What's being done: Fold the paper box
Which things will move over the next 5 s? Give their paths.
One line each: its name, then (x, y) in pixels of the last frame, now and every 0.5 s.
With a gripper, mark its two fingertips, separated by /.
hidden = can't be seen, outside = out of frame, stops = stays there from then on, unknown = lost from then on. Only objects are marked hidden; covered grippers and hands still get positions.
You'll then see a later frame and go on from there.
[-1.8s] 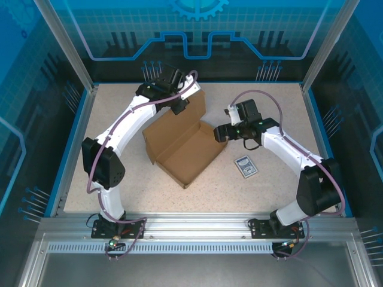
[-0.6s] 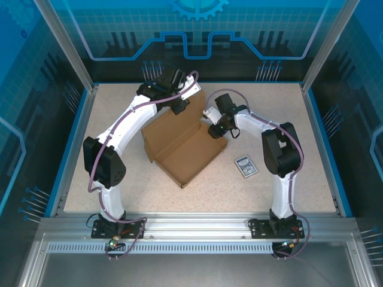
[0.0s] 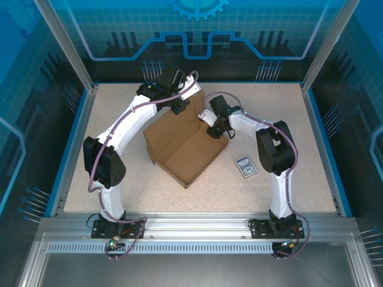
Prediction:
brown cardboard box: (184, 141) (186, 139) (187, 138) (188, 137) (191, 135) (193, 133) stops
robot's left gripper: (183, 100)/(185, 103) (182, 100)/(184, 103) (182, 96)/(186, 103) (180, 88)/(189, 99) (148, 103)/(168, 109) (143, 133)/(160, 133) (152, 130)/(157, 130) (158, 130)/(159, 131) stops
robot's right gripper: (212, 134)/(214, 131) (213, 132)/(214, 130) (215, 133)/(216, 131) (220, 137)/(221, 136) (225, 137)/(226, 136) (226, 137)/(227, 136) (226, 137)/(227, 136) (226, 138)/(228, 136) (222, 131)/(233, 127) (237, 154)/(253, 151) (240, 169)/(259, 166)

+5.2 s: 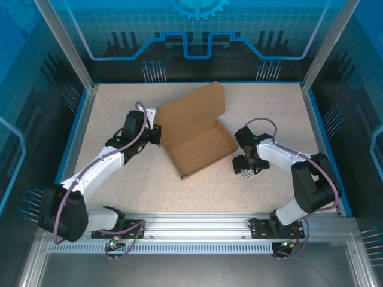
brown cardboard box: (194, 130) (195, 128) (195, 127) (195, 126) (195, 126) (195, 126) (195, 126) (197, 126) (201, 124) stops
deck of playing cards: (246, 167) (250, 166) (254, 165) (254, 161) (237, 156) (208, 149) (202, 148) stops
robot's left gripper: (158, 128)/(159, 128) (158, 128)/(159, 128) (158, 127)/(159, 127) (158, 127)/(159, 127) (159, 127)/(159, 127) (159, 127)/(160, 127) (159, 127)/(160, 127) (161, 125)/(162, 125) (164, 121)/(166, 121) stops
robot's right gripper: (240, 170)/(259, 167) (245, 167)/(260, 166) (246, 164)/(261, 164) (246, 163)/(259, 162) (223, 143)/(236, 141) (195, 143)/(207, 140) (195, 137)/(211, 132) (229, 131)/(247, 130) (230, 114)/(244, 109) (223, 99)/(233, 93) (226, 99)/(229, 97)

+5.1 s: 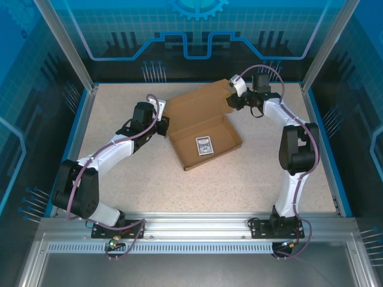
brown cardboard box: (202, 124) (202, 123) (201, 124) (200, 120) (200, 120) (201, 123) (203, 126) (206, 130) (208, 134) (206, 137) (205, 139)
robot's left gripper: (165, 119)/(167, 120) (164, 119)/(169, 120) (166, 118)/(166, 118) (166, 113)/(166, 113) (166, 110)/(166, 110) (167, 119)/(168, 119) (170, 124)/(170, 124) (174, 131)/(174, 131) (174, 136)/(175, 136) (174, 141)/(177, 141) (169, 141)/(180, 142)
robot's right gripper: (226, 100)/(228, 98) (229, 101)/(230, 101) (230, 102)/(231, 102) (230, 102)/(230, 102) (228, 97)/(228, 97) (227, 102)/(227, 102) (229, 106)/(229, 106) (232, 110)/(232, 110) (234, 114)/(234, 114) (233, 119)/(233, 119) (232, 120)/(233, 120)

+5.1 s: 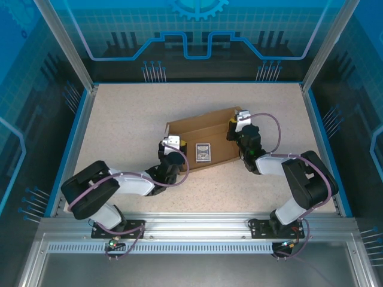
brown cardboard box: (205, 139) (204, 139) (204, 139) (204, 139) (201, 138) (195, 133) (197, 137) (197, 139) stops
deck of playing cards: (203, 152) (202, 152) (202, 152) (202, 152) (198, 149) (191, 145) (194, 148) stops
robot's left gripper: (168, 141)/(181, 142) (162, 136)/(178, 138) (152, 128)/(168, 129) (159, 134)/(169, 135) (166, 129)/(166, 129) (163, 120)/(163, 120) (163, 129)/(163, 129) (164, 136)/(164, 136) (163, 137)/(164, 137) (156, 137)/(166, 137) (149, 135)/(163, 134)
robot's right gripper: (232, 120)/(233, 120) (232, 120)/(232, 120) (232, 120)/(232, 120) (232, 120)/(232, 120) (231, 120)/(231, 120) (227, 119)/(228, 119) (226, 121)/(227, 121) (226, 125)/(227, 125) stops

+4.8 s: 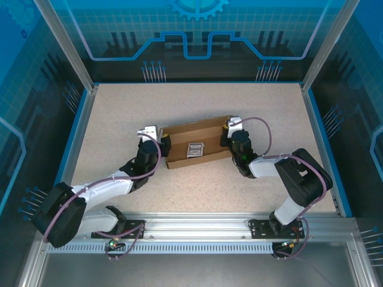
brown cardboard box: (197, 142) (197, 142) (197, 142) (197, 142) (197, 143) (197, 143) (197, 145) (198, 146) (199, 148) (201, 150) (202, 150)
robot's left gripper: (152, 136)/(165, 135) (144, 131)/(159, 131) (156, 107)/(173, 110) (166, 105)/(182, 108) (173, 112)/(187, 115) (177, 115)/(191, 118) (178, 116)/(191, 119) (178, 119)/(191, 121) (179, 123)/(191, 126) (184, 132)/(195, 136) (189, 143)/(200, 148)
robot's right gripper: (226, 126)/(226, 126) (226, 126)/(226, 126) (226, 127)/(227, 127) (226, 127)/(227, 127) (226, 127)/(227, 127) (226, 127)/(227, 127) (226, 129)/(228, 129) (225, 137)/(230, 135) (228, 136)/(235, 135) (241, 133)/(249, 132) (241, 116)/(254, 115)

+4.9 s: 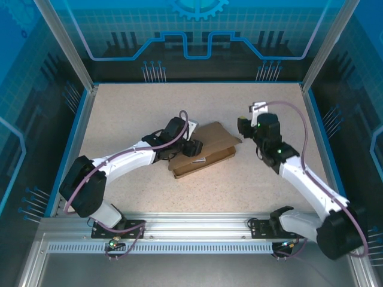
brown cardboard box: (202, 150) (202, 150) (201, 152) (201, 152) (201, 152) (201, 152) (197, 150) (194, 150) (193, 150) (192, 150) (194, 146)
robot's left gripper: (189, 142)/(200, 146) (188, 146)/(199, 150) (181, 144)/(193, 148) (169, 143)/(182, 147) (172, 145)/(185, 151) (173, 143)/(186, 149) (172, 141)/(186, 147) (164, 133)/(178, 133) (171, 141)/(182, 141) (174, 144)/(184, 142) (175, 142)/(185, 141)
robot's right gripper: (242, 118)/(255, 117) (223, 129)/(234, 129) (220, 137)/(229, 137) (217, 134)/(227, 133) (221, 129)/(233, 128) (219, 155)/(233, 155) (210, 153)/(222, 156) (207, 140)/(218, 143) (207, 147)/(217, 150) (205, 146)/(212, 148) (206, 140)/(213, 142)

